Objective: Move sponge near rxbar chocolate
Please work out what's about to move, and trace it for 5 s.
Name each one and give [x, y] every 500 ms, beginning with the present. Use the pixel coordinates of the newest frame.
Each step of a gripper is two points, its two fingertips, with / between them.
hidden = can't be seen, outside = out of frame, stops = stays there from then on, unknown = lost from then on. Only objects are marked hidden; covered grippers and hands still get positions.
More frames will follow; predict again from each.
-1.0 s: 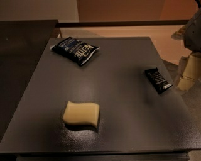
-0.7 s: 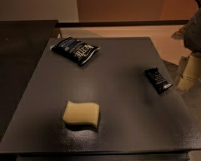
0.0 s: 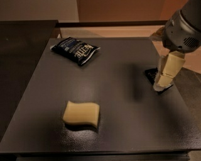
yellow sponge: [82, 114] [82, 114] [82, 114] [82, 114] [82, 114] [82, 114] [82, 114] [80, 109] [85, 99] [95, 80] [107, 66]
robot gripper: [157, 90]/[150, 38] [139, 92]/[126, 44] [124, 98]/[103, 52] [115, 107]/[87, 63] [109, 115]/[78, 74] [104, 122]/[73, 85] [99, 130]/[68, 95] [92, 122]/[73, 98] [94, 108]/[80, 90] [101, 87]/[92, 71] [112, 73]/[105, 57]

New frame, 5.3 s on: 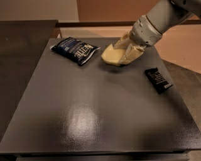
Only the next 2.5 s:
yellow sponge: [115, 56] [124, 54] [131, 54] [137, 56] [141, 61] [141, 62]
robot gripper: [120, 63]/[114, 48] [127, 61]/[122, 47] [134, 61]/[130, 47] [140, 62]/[136, 49] [145, 67]/[141, 54] [149, 73]/[143, 46]

